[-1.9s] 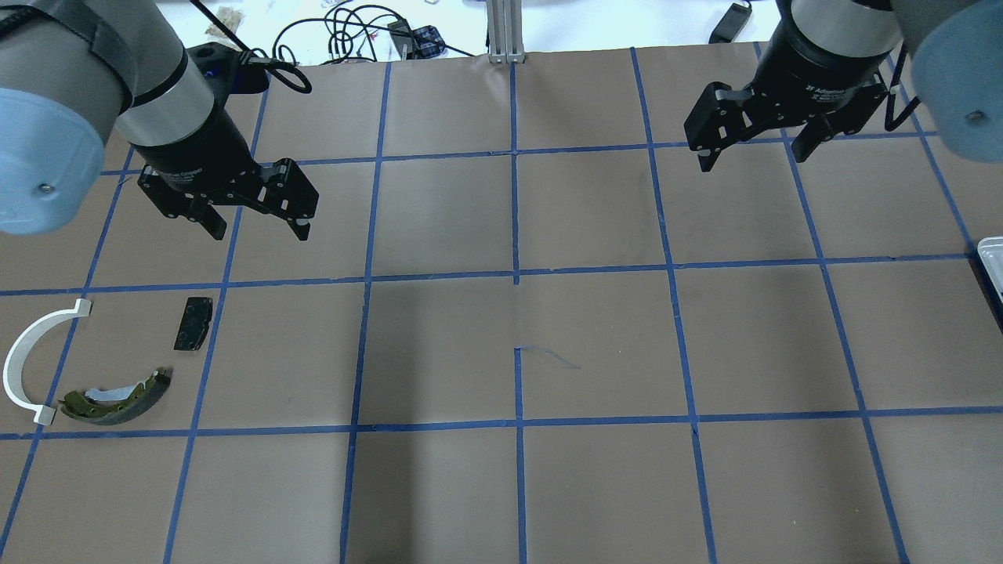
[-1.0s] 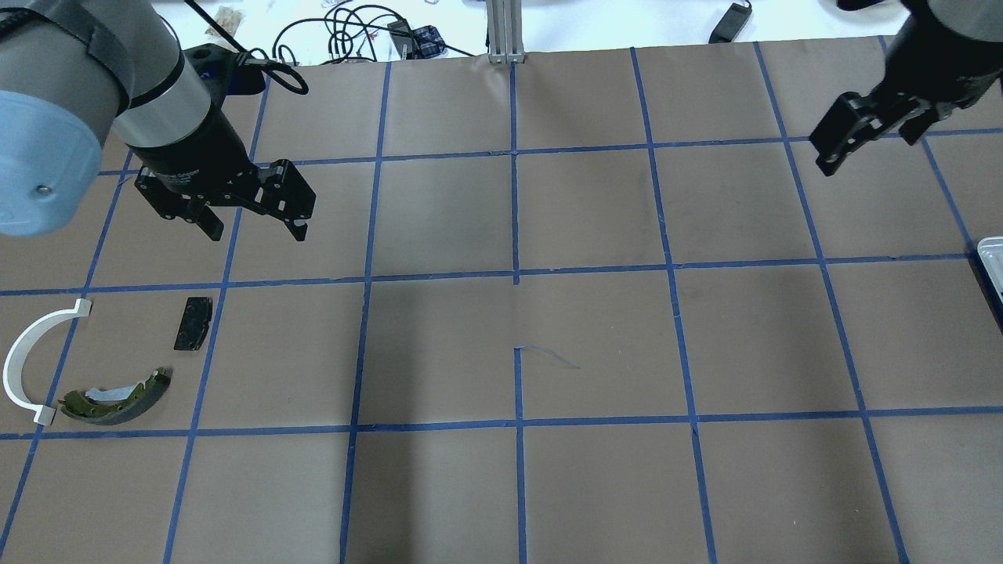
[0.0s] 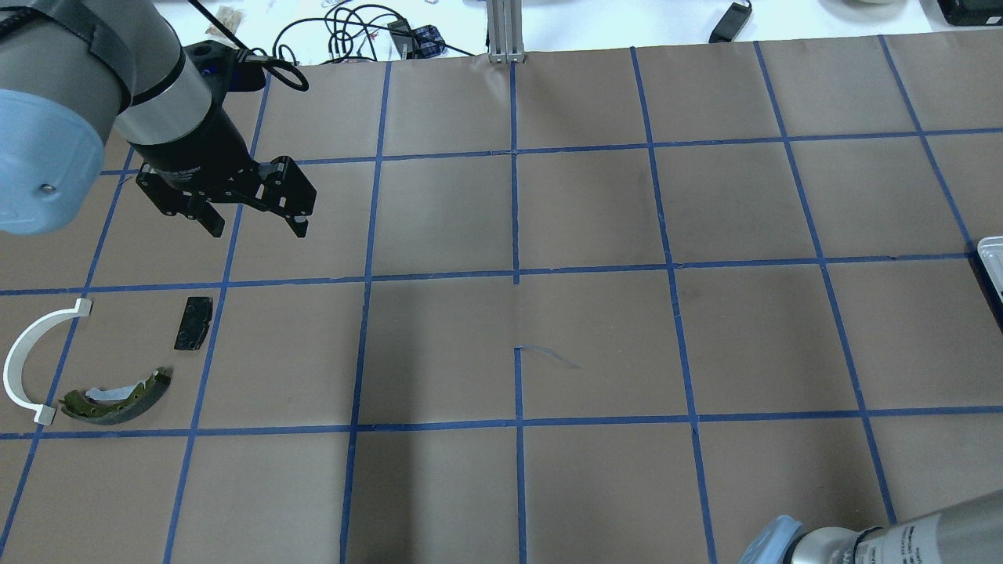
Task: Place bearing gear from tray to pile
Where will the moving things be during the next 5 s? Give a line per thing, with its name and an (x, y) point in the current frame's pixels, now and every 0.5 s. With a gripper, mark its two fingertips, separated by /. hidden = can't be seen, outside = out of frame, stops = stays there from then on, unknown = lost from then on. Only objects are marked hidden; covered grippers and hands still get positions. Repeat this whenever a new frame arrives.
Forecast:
small black bearing gear: hidden hidden hidden hidden hidden hidden hidden hidden (819, 191) (671, 239) (522, 287)
robot's right gripper: outside outside outside outside outside outside outside outside (796, 171)/(813, 169) (577, 240)/(592, 240) (472, 305)/(486, 305)

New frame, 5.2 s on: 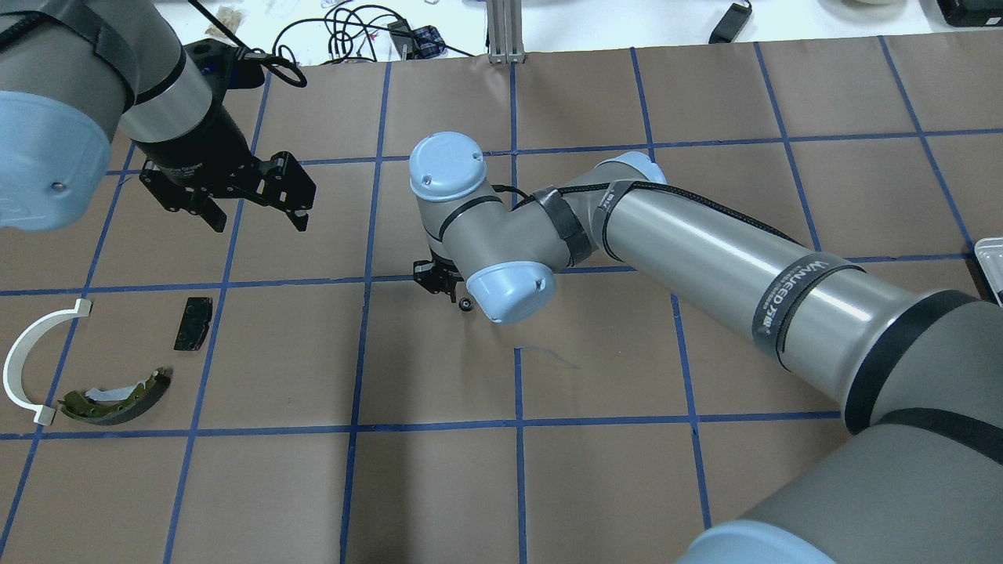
small black bearing gear: (465, 306) (464, 307) (462, 309) (461, 310) (461, 310) (461, 310) (461, 310) (461, 310) (442, 303) (388, 284) (333, 264)
robot's left gripper: (228, 227)/(302, 226) (245, 221)/(317, 219) (346, 224)/(410, 226) (417, 254)/(475, 258) (443, 284)/(497, 291) (445, 300)/(493, 307) (450, 304)/(485, 309) (451, 306)/(482, 311) (455, 310)/(477, 313) (446, 298)/(460, 299) (339, 265)/(354, 266)
robot's right gripper: (467, 301)/(487, 300) (547, 221)/(608, 213) (776, 176)/(832, 151) (979, 195)/outside outside outside outside outside outside outside outside

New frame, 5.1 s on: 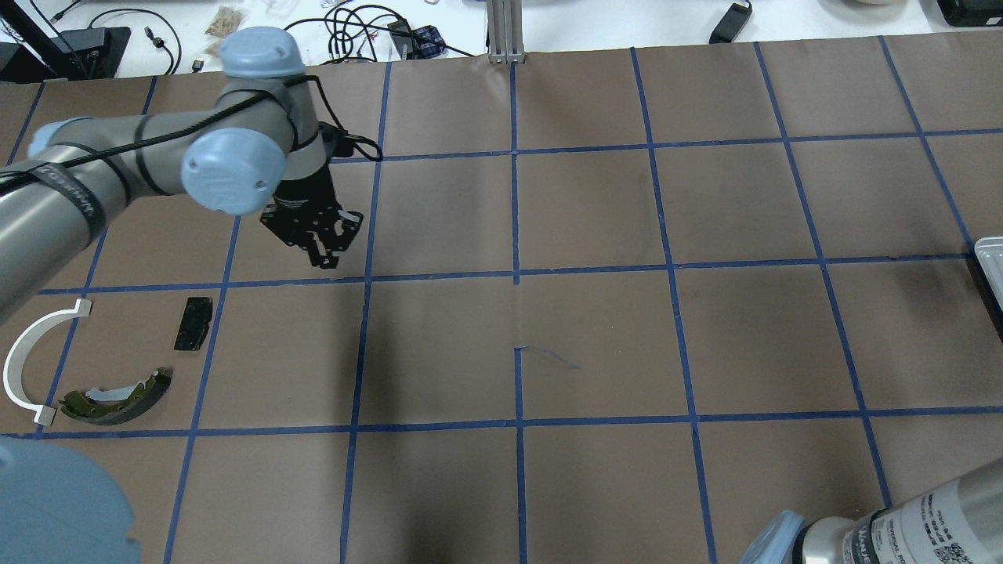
small black bearing gear: (328, 262) (169, 271) (107, 304) (142, 321) (154, 327) (154, 329) (154, 329) (154, 329) (154, 329) hidden hidden
small black bearing gear: hidden (929, 254) (756, 223) (592, 243) hidden (453, 342) stops
robot's left gripper: (320, 264)/(335, 265) (153, 270)/(167, 273) (99, 305)/(113, 307) (139, 322)/(151, 323) (148, 327)/(161, 328) (132, 305)/(175, 309) (195, 246)/(250, 250) (326, 251)/(383, 248) (402, 303)/(458, 297) (429, 333)/(484, 327) (433, 340)/(484, 335)
robot's right gripper: outside (955, 250)/(962, 239) (768, 223)/(780, 215) (574, 273)/(589, 269) (469, 337)/(484, 334) (458, 296)/(507, 294) (550, 175)/(616, 172) (626, 123)/(704, 116) (671, 161)/(749, 149) (681, 164)/(760, 153) (692, 144)/(775, 134)

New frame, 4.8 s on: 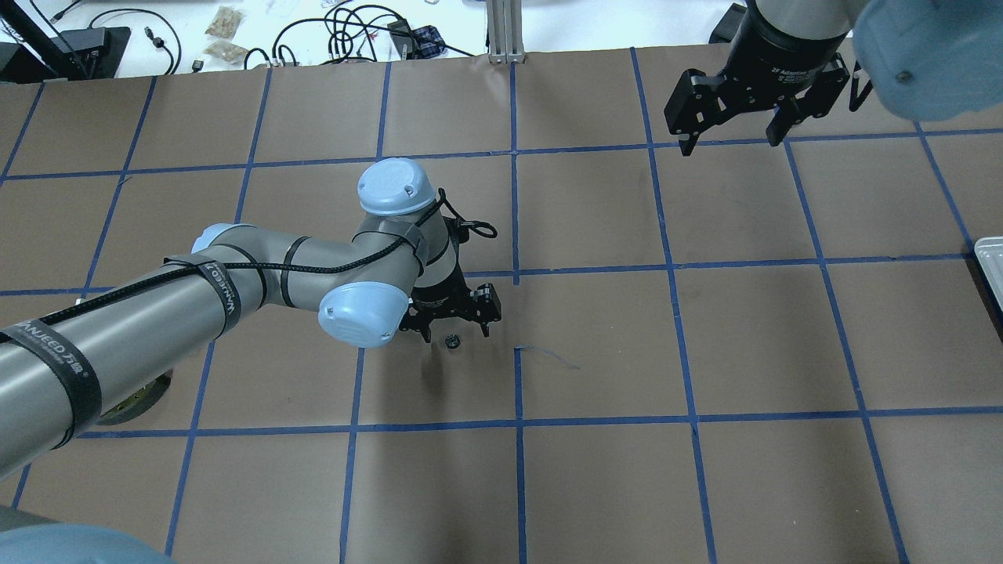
small black bearing gear: (453, 342) (453, 342) (450, 339) (422, 306) (278, 280) (170, 273) (129, 302) (130, 312) (130, 320) stops
robot's left gripper: (432, 338)/(486, 332) (439, 342)/(480, 338) (449, 340)/(467, 339) (415, 305)/(429, 304) (268, 252)/(283, 253) (143, 276)/(156, 278) (123, 303)/(134, 305) (126, 313)/(137, 314) (126, 322)/(137, 324) stops
robot's right gripper: (688, 151)/(769, 140) (692, 133)/(777, 126) (693, 134)/(779, 132) (694, 142)/(780, 142) (694, 143)/(780, 143) (694, 145)/(781, 144) (694, 146)/(781, 145) (694, 145)/(781, 144) (704, 142)/(792, 138) stops

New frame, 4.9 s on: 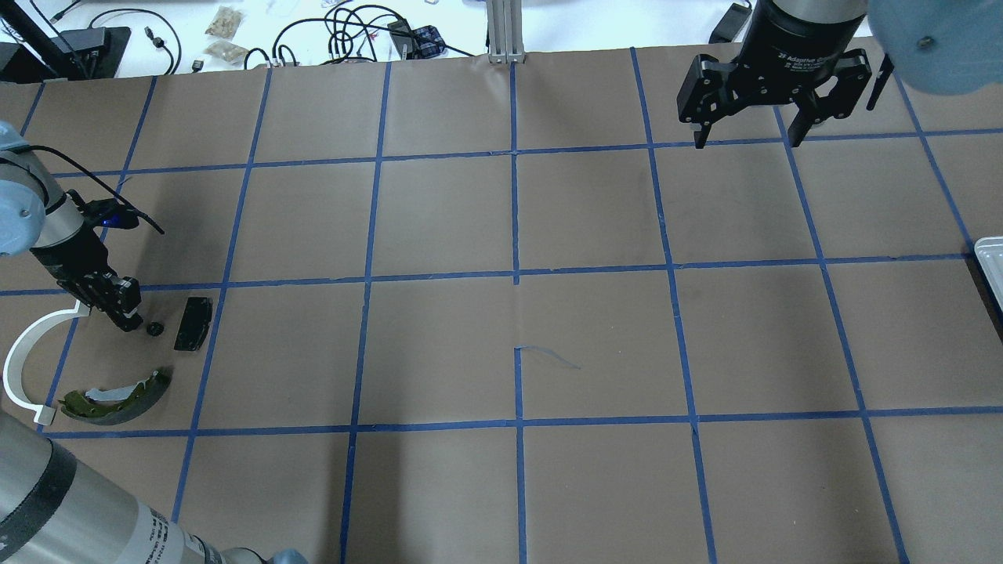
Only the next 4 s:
robot's left gripper: (127, 325)/(138, 327) (123, 324)/(140, 326) (115, 293)/(145, 296) (132, 218)/(191, 219) (188, 189)/(258, 190) (236, 216)/(310, 217) (231, 244)/(308, 246) (216, 243)/(295, 247) (221, 243)/(299, 246)

